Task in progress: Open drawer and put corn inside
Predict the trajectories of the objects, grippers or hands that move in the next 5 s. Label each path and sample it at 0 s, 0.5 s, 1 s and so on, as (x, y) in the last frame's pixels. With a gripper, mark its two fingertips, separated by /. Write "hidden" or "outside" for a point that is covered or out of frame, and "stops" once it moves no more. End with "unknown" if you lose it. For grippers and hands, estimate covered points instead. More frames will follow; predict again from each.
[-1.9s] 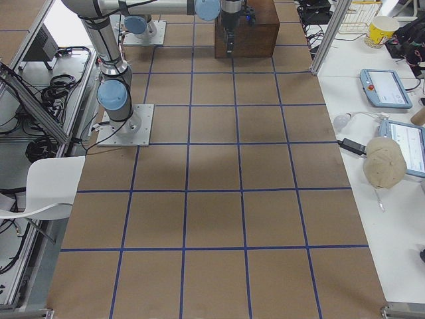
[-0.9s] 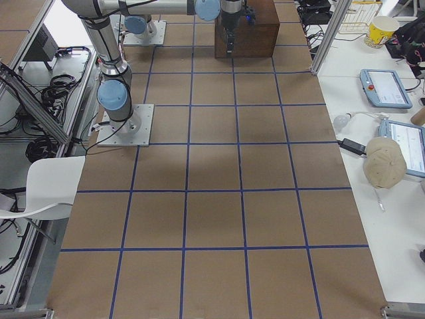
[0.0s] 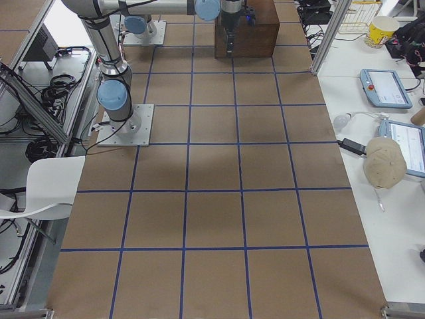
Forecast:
robot's left gripper: outside outside outside outside outside outside/(228, 3) (229, 4)/(230, 7) (229, 6)/(230, 9) (229, 7)/(230, 10) (228, 10)/(230, 12) (228, 12)/(230, 14)

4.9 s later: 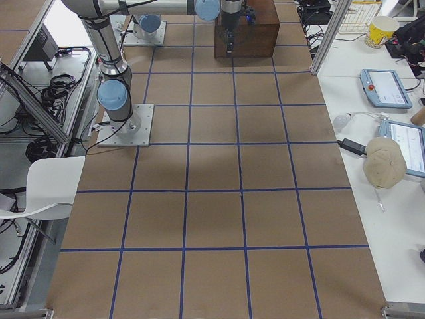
robot's left gripper: (228, 12)/(230, 13) (228, 13)/(230, 15) (229, 14)/(231, 16) (230, 12)/(232, 14) (229, 9)/(231, 12) (227, 7)/(230, 10) (226, 5)/(229, 8) (225, 3)/(228, 5) (224, 1)/(227, 4) outside outside

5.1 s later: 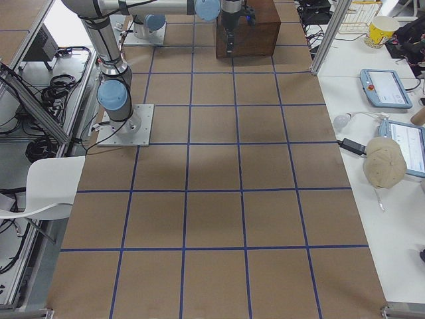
robot's left gripper: outside outside/(222, 2) (222, 2)/(221, 7) (224, 5)/(222, 10) (223, 8)/(222, 10) (223, 9)/(222, 10) (224, 6)/(224, 7) outside outside outside outside/(236, 0)

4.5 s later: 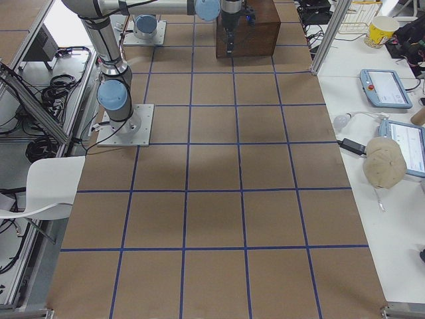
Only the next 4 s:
robot's left gripper: outside outside (235, 1)/(235, 3) (234, 1)/(234, 4) outside/(234, 0) outside outside outside outside

